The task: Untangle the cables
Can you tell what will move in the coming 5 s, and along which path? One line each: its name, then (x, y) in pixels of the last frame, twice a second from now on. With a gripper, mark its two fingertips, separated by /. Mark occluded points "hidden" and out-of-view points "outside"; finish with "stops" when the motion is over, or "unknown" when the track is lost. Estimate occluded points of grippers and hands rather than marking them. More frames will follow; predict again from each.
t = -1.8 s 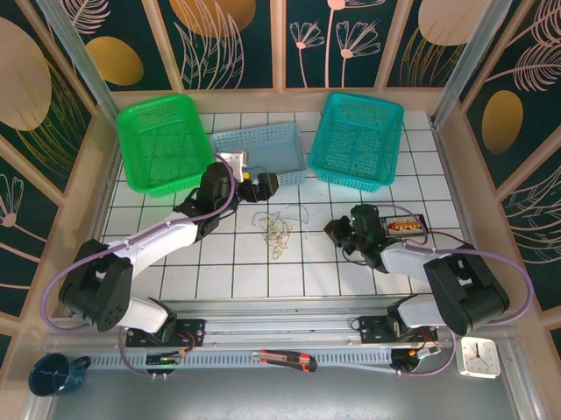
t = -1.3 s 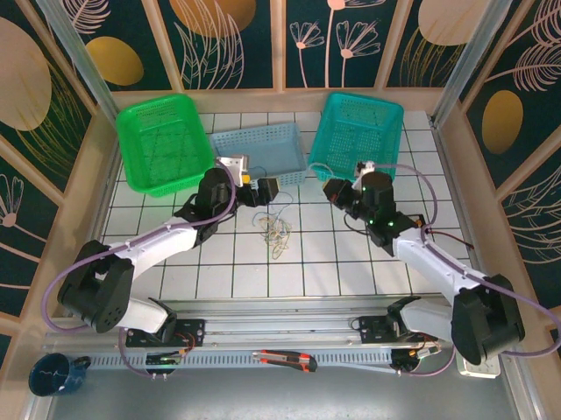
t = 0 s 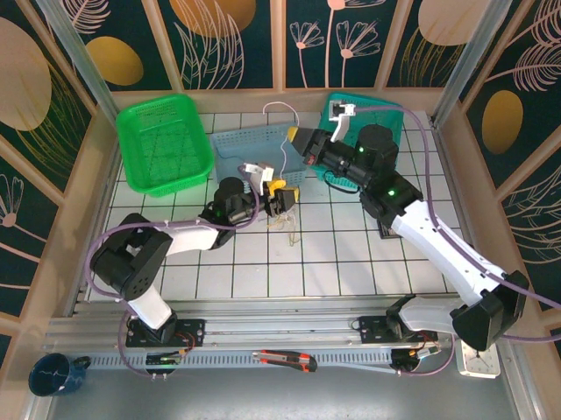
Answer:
white cable: (285, 158) (287, 138) (318, 103) (335, 101) (353, 98) (366, 89) (372, 72) (356, 127) (361, 146) stops
blue cable: (285, 199) (280, 207) (276, 213) (275, 215) (275, 217) (274, 219) (272, 223) stops
yellow cable: (288, 225) (286, 234) (279, 244) (274, 246) (270, 249) stops
yellow cable: (284, 220) (280, 227) (276, 234) (275, 237) stops
orange-yellow cable: (281, 220) (280, 227) (275, 234) stops
white cable: (285, 216) (281, 223) (280, 232) (280, 234) stops
robot's left gripper: (285, 183)/(297, 190) (283, 205)/(289, 208) (278, 219)/(284, 222) (276, 222)/(284, 225) (274, 224)/(283, 228) (274, 201)/(292, 209) (260, 184)/(282, 188) (257, 178)/(280, 181) (254, 174)/(278, 178) (250, 177)/(274, 180) (244, 192)/(269, 192)
robot's right gripper: (290, 131)/(290, 131) (297, 98)/(297, 98) (348, 54)/(348, 54) (393, 15)/(393, 15) outside (403, 6)/(403, 6) (397, 24)/(397, 24) (362, 110)/(363, 110) (363, 108)/(375, 118) (354, 106)/(367, 114) (298, 168)/(311, 171)

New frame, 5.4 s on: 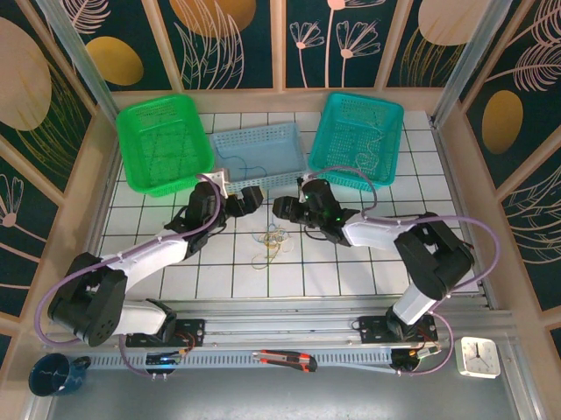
blue cable: (272, 224) (272, 224) (270, 221) (276, 218) (279, 210) (280, 195) (278, 190) (280, 192) (278, 192) (277, 191) (274, 182)
robot's left gripper: (235, 195)/(259, 190) (232, 193)/(255, 186) (231, 192)/(254, 185) (233, 193)/(255, 185) (234, 194)/(256, 187) (248, 205)/(266, 204) (251, 200)/(269, 199) (251, 177)/(262, 174) (262, 175)/(270, 173) (268, 172)/(270, 171) (268, 148)/(268, 148)
robot's right gripper: (276, 205)/(288, 207) (269, 209)/(281, 211) (273, 207)/(275, 207) (278, 205)/(278, 205) (274, 190)/(274, 190) (275, 178)/(275, 178) (276, 170)/(276, 170) (278, 172)/(278, 172) (274, 172)/(274, 172) (272, 176)/(272, 176) (269, 187)/(278, 185)

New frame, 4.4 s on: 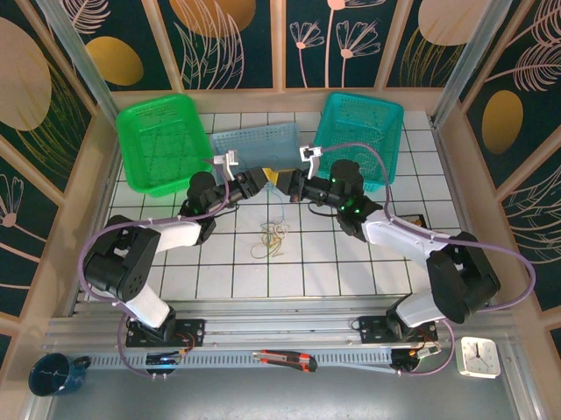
blue cable: (278, 192) (275, 184) (272, 161) (271, 118) (270, 74) (275, 50) (280, 53) (273, 85) (270, 147) (268, 157) (267, 165)
robot's left gripper: (267, 172)/(270, 171) (269, 155)/(269, 155) (267, 134)/(267, 134) (262, 89)/(262, 89) (254, 37)/(254, 37) (262, 18)/(263, 18) (265, 24)/(265, 24) (263, 76)/(263, 76) (253, 125)/(254, 125) (235, 139)/(256, 139) (226, 120)/(254, 121)
robot's right gripper: (272, 175)/(272, 175) (270, 185)/(278, 182) (263, 195)/(275, 194) (268, 206)/(276, 205) (275, 212)/(283, 212) (273, 210)/(284, 210) (277, 200)/(290, 200) (297, 189)/(311, 190) (309, 185)/(323, 187) (306, 189)/(320, 190) (311, 177)/(325, 179)

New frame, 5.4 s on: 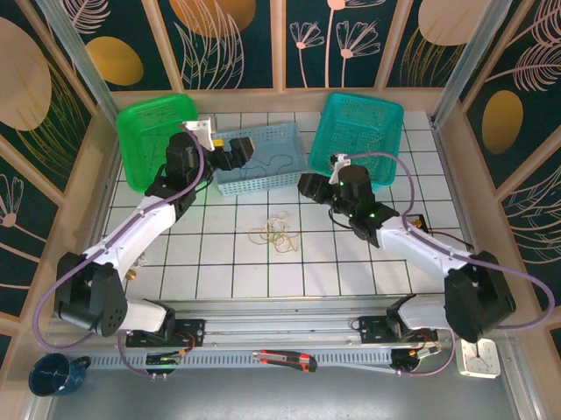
yellow cable: (264, 235) (264, 235) (264, 235) (264, 235) (264, 235) (265, 235) (267, 224) (269, 214) (271, 188) (286, 140) (229, 112)
robot's left gripper: (222, 141)/(248, 139) (219, 173)/(242, 168) (233, 204)/(251, 201) (237, 229)/(249, 229) (244, 231)/(254, 231) (248, 231)/(257, 231) (259, 212)/(259, 212) (267, 195)/(267, 195) (269, 164)/(269, 164) (259, 113)/(259, 113) (213, 82)/(213, 82)
robot's right gripper: (301, 178)/(314, 181) (282, 207)/(294, 209) (287, 214)/(299, 216) (287, 214)/(299, 216) (287, 214)/(299, 216) (286, 214)/(299, 216) (279, 212)/(292, 212) (260, 219)/(272, 214) (262, 218)/(271, 216) (271, 224)/(279, 222) (269, 222)/(280, 220)

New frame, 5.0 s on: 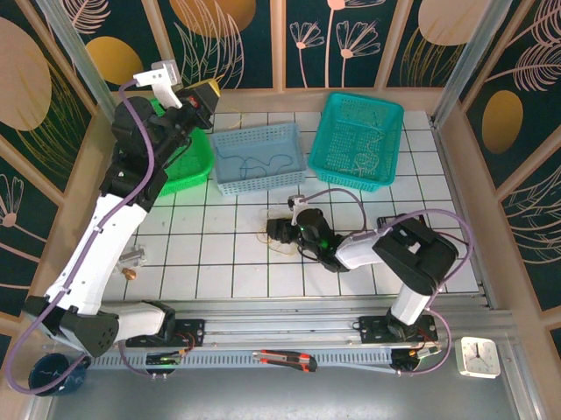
yellow cable: (229, 112) (186, 123) (165, 146) (171, 156) stops
yellow cable: (277, 233) (277, 233) (277, 233) (277, 233) (277, 233) (277, 232) (277, 228) (278, 222) (280, 218) stops
orange-yellow cable: (277, 240) (277, 240) (277, 240) (277, 240) (277, 240) (276, 239) (274, 235) (273, 231) stops
robot's left gripper: (212, 82)/(212, 82) (175, 97)/(175, 97) (154, 121)/(154, 121) (149, 134)/(174, 120) (181, 141)/(203, 131) (220, 197)/(238, 186) (222, 194)/(239, 183) (235, 199)/(252, 190) (252, 205)/(265, 199) (266, 213)/(273, 210) (272, 210)/(272, 210)
robot's right gripper: (269, 221)/(280, 220) (266, 210)/(279, 207) (276, 205)/(290, 203) (287, 214)/(301, 213) (295, 233)/(308, 232) (292, 249)/(302, 248) (291, 244)/(291, 244) (289, 227)/(289, 227) (294, 218)/(294, 218) stops

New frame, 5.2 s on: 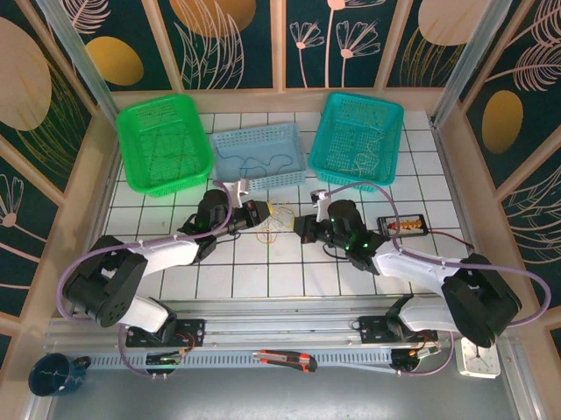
yellow cable: (280, 216) (273, 215) (273, 215) (273, 215) (271, 215) (272, 215) (271, 214) (268, 208) (266, 204) (229, 167) (202, 141)
robot's left gripper: (272, 207)/(272, 207) (266, 199)/(267, 199) (264, 201)/(264, 201) (263, 200)/(264, 200) (262, 200)/(262, 200) (262, 200)/(266, 200) (263, 198)/(263, 198) (260, 190)/(261, 190) (261, 190)/(261, 190) (242, 165)/(242, 165) (170, 134)/(170, 134)
robot's right gripper: (293, 221)/(293, 221) (288, 238)/(295, 237) (295, 220)/(303, 220) (292, 208)/(303, 208) (282, 213)/(282, 213) (282, 212)/(282, 212) (281, 213)/(281, 213) (283, 204)/(285, 205) (277, 201)/(284, 202) (292, 194)/(301, 196) (296, 215)/(307, 216)

